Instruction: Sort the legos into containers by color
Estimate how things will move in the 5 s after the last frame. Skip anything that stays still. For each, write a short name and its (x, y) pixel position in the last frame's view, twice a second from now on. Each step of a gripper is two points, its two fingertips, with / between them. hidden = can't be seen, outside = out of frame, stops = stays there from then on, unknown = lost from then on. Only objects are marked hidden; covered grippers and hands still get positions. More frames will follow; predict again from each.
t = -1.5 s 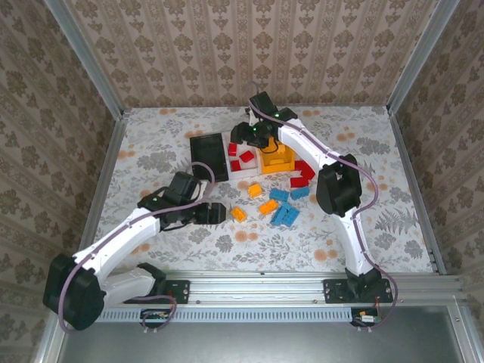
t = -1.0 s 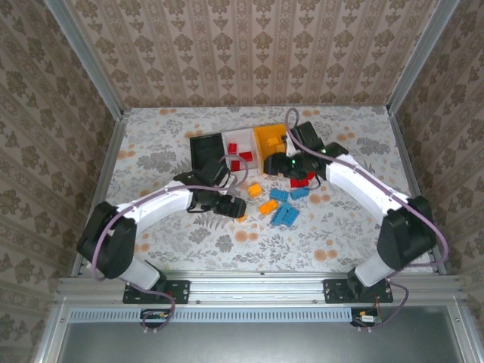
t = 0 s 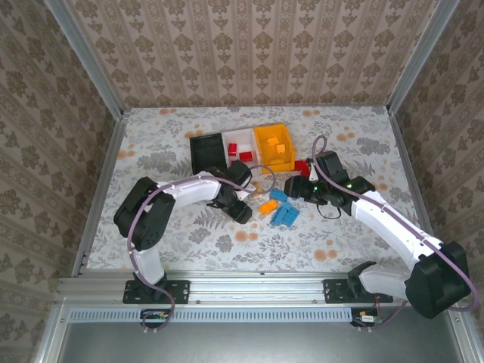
orange rectangular lego brick: (268, 206) (268, 206) (268, 206) (268, 206) (268, 206) (267, 206) (266, 206) (264, 206) (261, 206) stops
long blue lego brick: (279, 216) (279, 216) (279, 216) (279, 216) (279, 216) (278, 216) (275, 215) (272, 215) (271, 214) (271, 213) (262, 204)
robot's left gripper: (232, 209)/(244, 219) (236, 190)/(247, 196) (269, 133)/(280, 136) (269, 139)/(284, 142) (247, 158)/(264, 164) (213, 194)/(231, 201) (203, 196)/(221, 202) (202, 197)/(220, 203) (200, 198)/(218, 203) (194, 199)/(213, 203) (192, 198)/(211, 202)
robot's right gripper: (287, 188)/(303, 192) (297, 189)/(313, 194) (302, 199)/(318, 204) (296, 208)/(314, 213) (281, 215)/(295, 217) (271, 217)/(284, 219) (269, 213)/(278, 214) (270, 214)/(277, 214) (265, 215)/(280, 215) (268, 214)/(275, 213) (260, 198)/(266, 198)

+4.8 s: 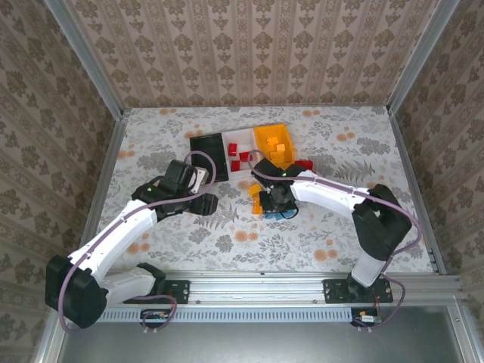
long blue lego brick: (270, 210) (249, 195) (229, 179) (213, 166) hidden (213, 166) stops
blue rectangular lego brick: (284, 213) (284, 213) (284, 213) (284, 213) (284, 213) (284, 213) hidden hidden hidden (207, 172) (207, 172)
robot's left gripper: (194, 199)/(213, 203) (183, 200)/(202, 200) (181, 205)/(200, 205) (211, 205)/(230, 211) (217, 199)/(237, 204) (205, 199)/(225, 201) (205, 200)/(224, 203) (197, 197)/(217, 198) (177, 199)/(197, 197) (176, 202)/(196, 199) (191, 203)/(211, 201)
robot's right gripper: (268, 210)/(274, 209) (229, 174)/(235, 174) (205, 156)/(219, 156) (277, 184)/(298, 186) (273, 213)/(297, 209) (274, 212)/(293, 207) (276, 213)/(291, 209) (258, 185)/(273, 183) (207, 150)/(222, 151) (213, 148)/(233, 147) (286, 190)/(311, 189)

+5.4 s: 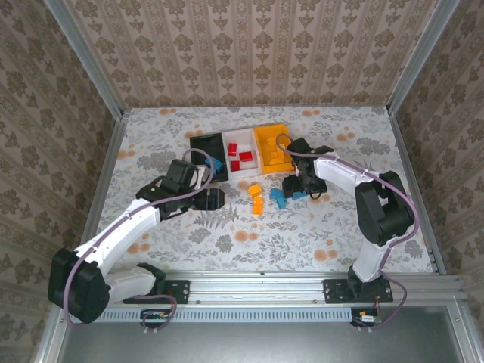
blue rectangular lego brick: (299, 193) (301, 192) (271, 179) (234, 164) (210, 156) (208, 160) (206, 163) stops
small blue lego brick: (281, 203) (281, 203) (281, 203) (281, 203) (281, 203) (281, 203) (281, 203) (281, 203) (281, 202) (273, 196) (233, 164)
robot's left gripper: (201, 198)/(221, 199) (197, 198)/(218, 198) (194, 198)/(215, 198) (182, 198)/(203, 196) (178, 205)/(199, 202) (179, 206)/(200, 204) (189, 203)/(209, 201) (196, 203)/(217, 203) (195, 203)/(216, 203) (194, 203)/(214, 202) (186, 200)/(206, 199)
robot's right gripper: (291, 194)/(314, 191) (294, 191)/(311, 189) (291, 183)/(307, 183) (226, 156)/(239, 160) (203, 146)/(218, 150) (210, 146)/(228, 150) (268, 202)/(288, 199) (273, 207)/(289, 203) (278, 205)/(287, 202) (278, 198)/(285, 197) (234, 157)/(240, 157)

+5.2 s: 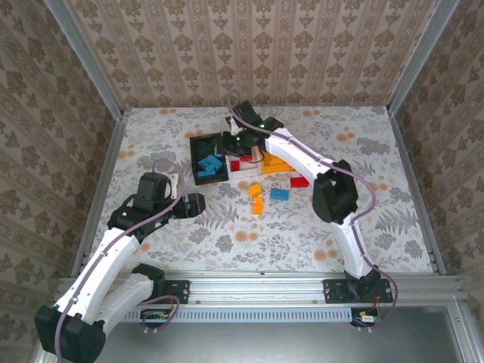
wide blue lego brick: (279, 194) (279, 194) (279, 194) (279, 194) (279, 194) (279, 194) (280, 194) (279, 193) (262, 178) (226, 155) (209, 150)
robot's left gripper: (181, 203)/(202, 201) (178, 205)/(200, 203) (189, 207)/(210, 207) (204, 203)/(225, 205) (200, 206)/(221, 208) (199, 207)/(220, 208) (199, 207)/(220, 208) (198, 207)/(220, 208) (198, 206)/(219, 208) (180, 201)/(202, 199) (177, 206)/(199, 203)
robot's right gripper: (219, 151)/(225, 152) (207, 131)/(219, 135) (242, 135)/(261, 136) (276, 192)/(299, 191) (269, 194)/(292, 192) (267, 193)/(290, 192) (271, 194)/(289, 194) (272, 194)/(288, 193) (257, 178)/(272, 181) (217, 147)/(228, 154) (203, 133)/(216, 142)

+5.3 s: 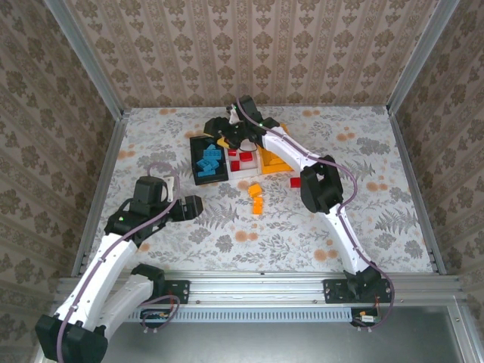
orange rectangular lego brick: (258, 205) (258, 205) (258, 205) (258, 205) (261, 205) (264, 201) hidden (267, 155) (267, 155) (267, 155) hidden
robot's left gripper: (177, 206)/(199, 203) (179, 207)/(201, 204) (189, 208)/(209, 204) (187, 209)/(207, 205) (187, 209)/(207, 205) (187, 208)/(207, 205) (195, 196)/(216, 191) (217, 194)/(239, 193) (233, 194)/(257, 197) (241, 190)/(265, 194) (245, 189)/(264, 194)
robot's right gripper: (204, 133)/(218, 142) (232, 158)/(250, 162) (252, 208)/(273, 206) (251, 204)/(268, 201) (255, 206)/(266, 204) (260, 201)/(267, 200) (276, 151)/(283, 152) (265, 136)/(281, 138) (282, 151)/(301, 155) (297, 184)/(315, 187) (294, 186)/(312, 189)

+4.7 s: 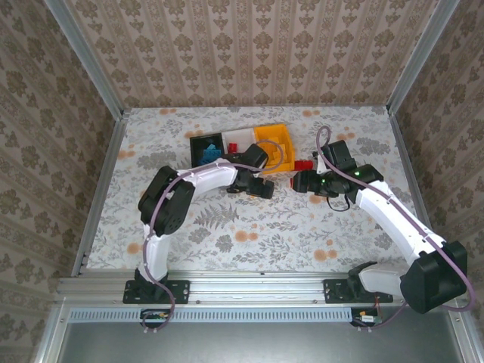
orange square lego brick: (255, 190) hidden hidden hidden hidden hidden (271, 147) (270, 152) stops
robot's left gripper: (244, 189)/(267, 194) (247, 189)/(264, 196) (253, 191)/(263, 196) (256, 194)/(262, 198) (262, 151)/(268, 154) (267, 130)/(273, 132) (260, 132)/(274, 135) (256, 141)/(271, 147) (229, 181)/(246, 187) (219, 185)/(237, 189) (216, 190)/(234, 193)
robot's right gripper: (296, 184)/(315, 187) (294, 186)/(311, 189) (292, 186)/(309, 189) (294, 184)/(312, 188) (309, 192)/(329, 198) (312, 194)/(332, 201) (310, 193)/(333, 201) (307, 194)/(328, 201) (291, 184)/(313, 185) (289, 180)/(310, 180) (292, 182)/(308, 182)

